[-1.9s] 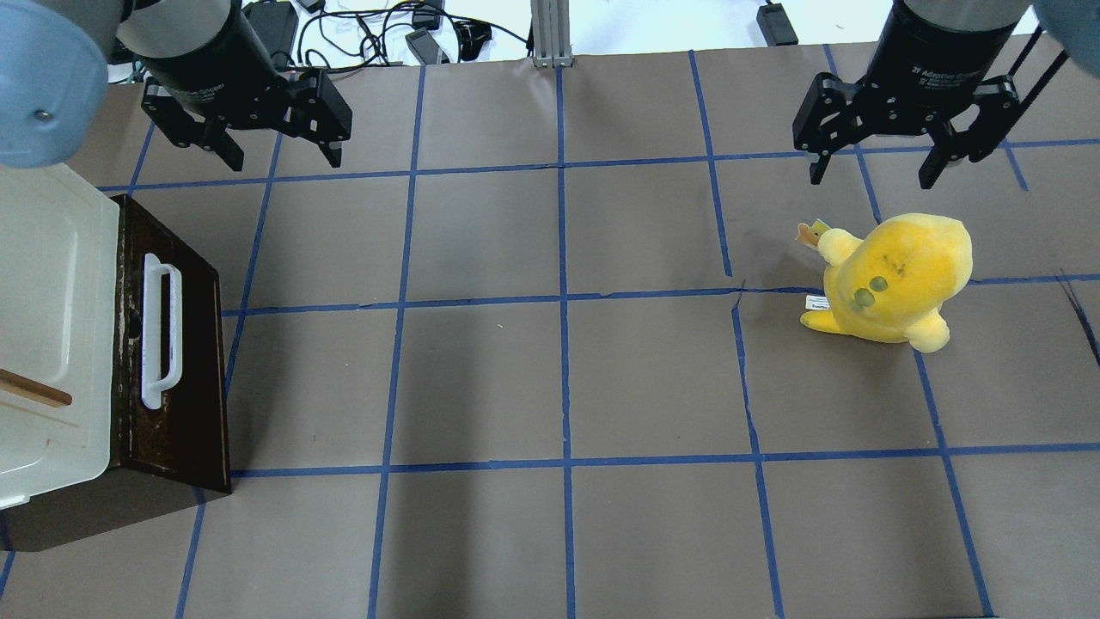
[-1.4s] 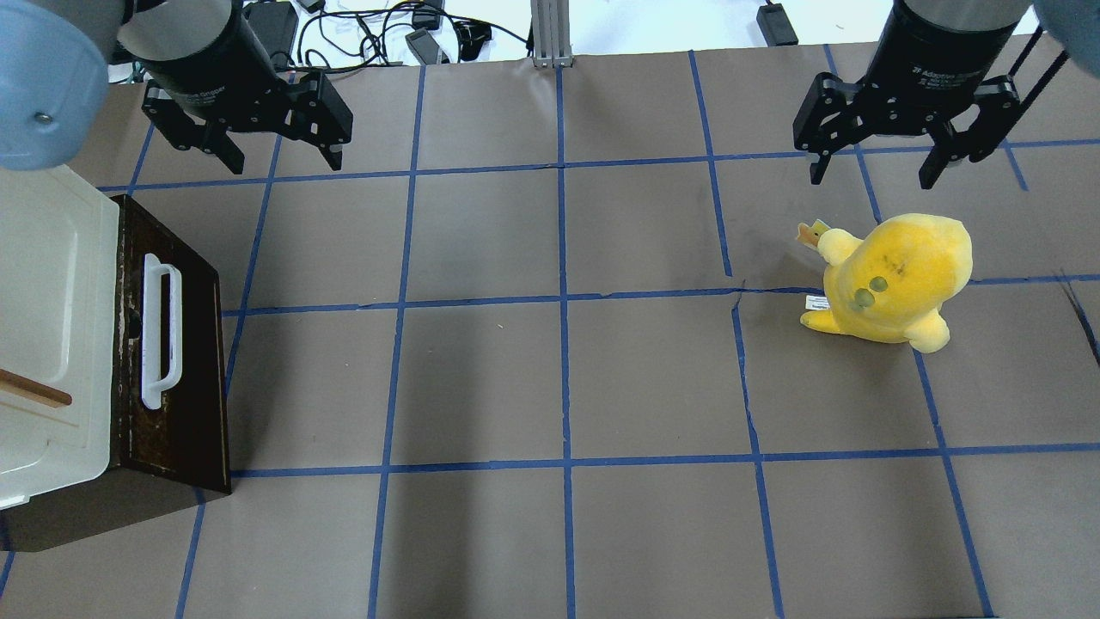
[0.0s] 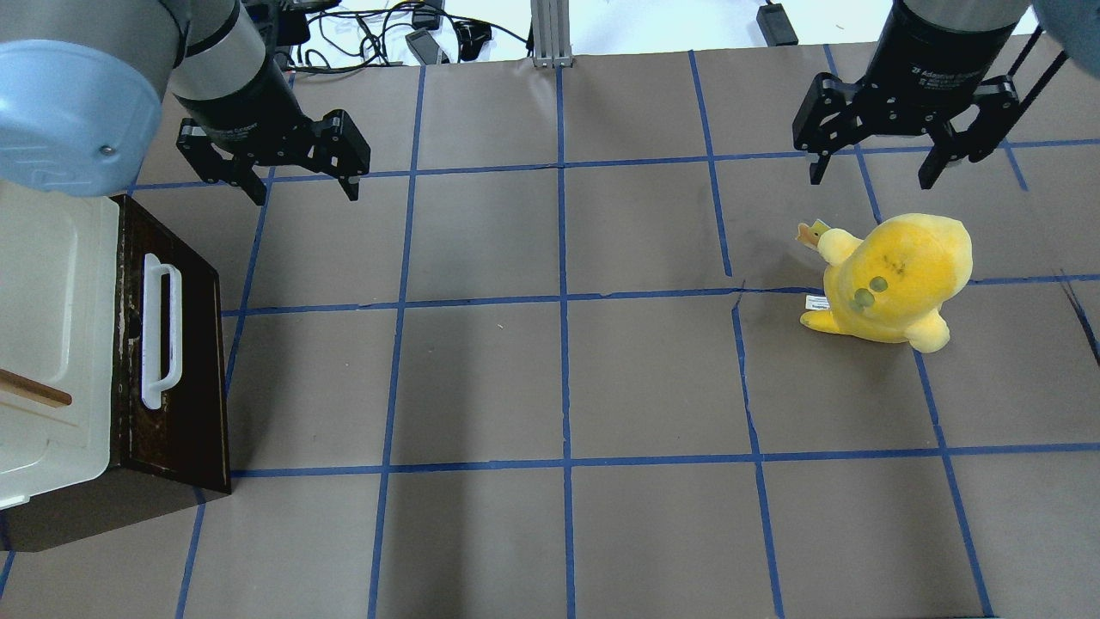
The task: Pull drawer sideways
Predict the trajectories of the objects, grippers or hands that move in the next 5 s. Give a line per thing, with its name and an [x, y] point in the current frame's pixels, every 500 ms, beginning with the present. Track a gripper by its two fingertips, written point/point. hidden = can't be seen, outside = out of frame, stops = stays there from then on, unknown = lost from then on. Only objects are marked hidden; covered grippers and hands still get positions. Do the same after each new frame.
robot's left gripper: [268, 199]/[352, 194] [261, 205]/[347, 202] [268, 263]/[345, 272] [237, 299]/[309, 321] [192, 304]/[251, 341] [177, 305]/[233, 344] [155, 308]/[210, 344] [158, 321]/[184, 339] [156, 320]/[176, 334] stops

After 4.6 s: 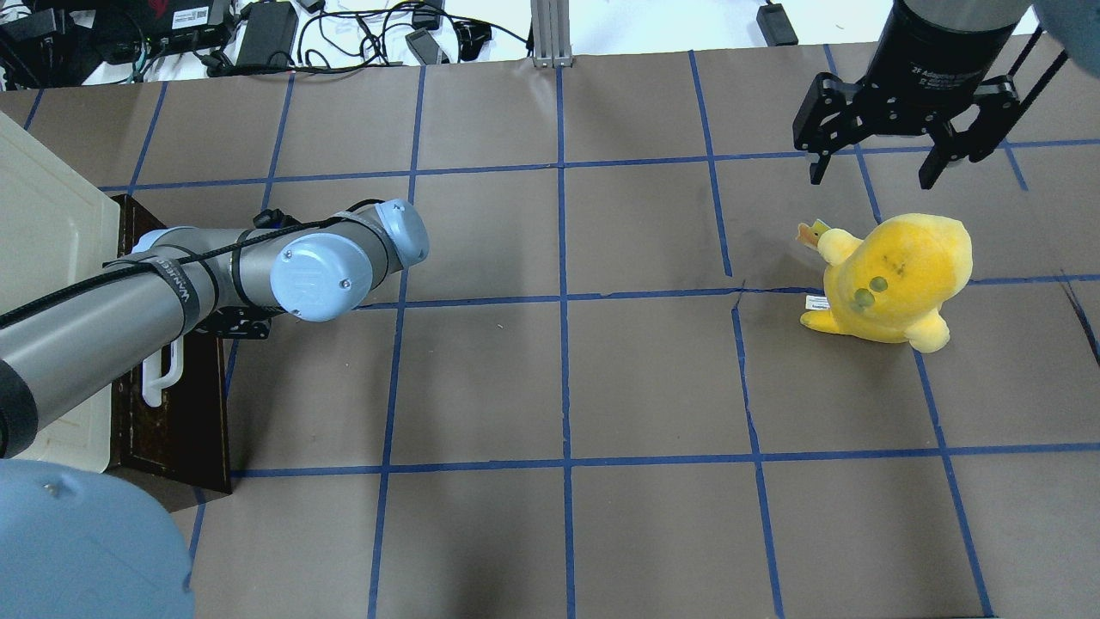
dark wooden drawer with white handle: [82, 352] [91, 350] [99, 347] [108, 344] [115, 343] [123, 341] [133, 339] [144, 336] [155, 334] [170, 331] [185, 328]
robot's left gripper: [159, 319]/[174, 329] [163, 317]/[178, 327] [173, 314]/[186, 324] [185, 309]/[198, 319] [195, 305]/[208, 315] [201, 303]/[214, 313] [208, 301]/[221, 311] [222, 295]/[234, 306] [232, 293]/[244, 304] [245, 290]/[257, 301] [263, 286]/[274, 297]

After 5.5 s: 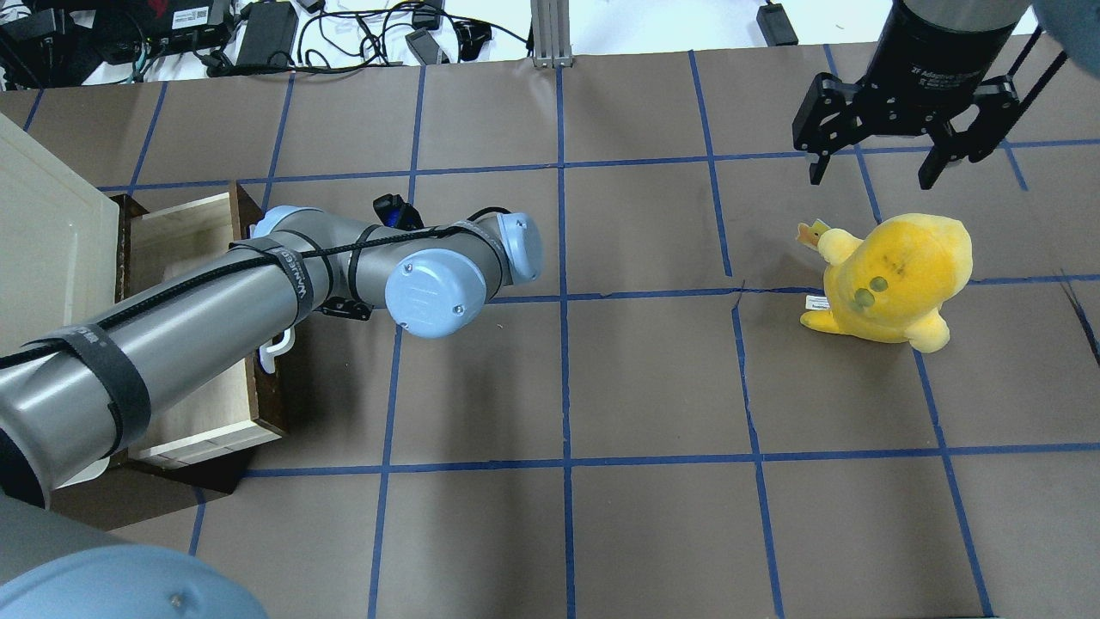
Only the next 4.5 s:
robot's left gripper: [267, 280]/[281, 294] [248, 247]/[293, 288] [253, 220]/[323, 260] [246, 207]/[339, 226] [201, 210]/[304, 214] [182, 201]/[288, 199] [224, 184]/[323, 173] [251, 179]/[345, 168] stops

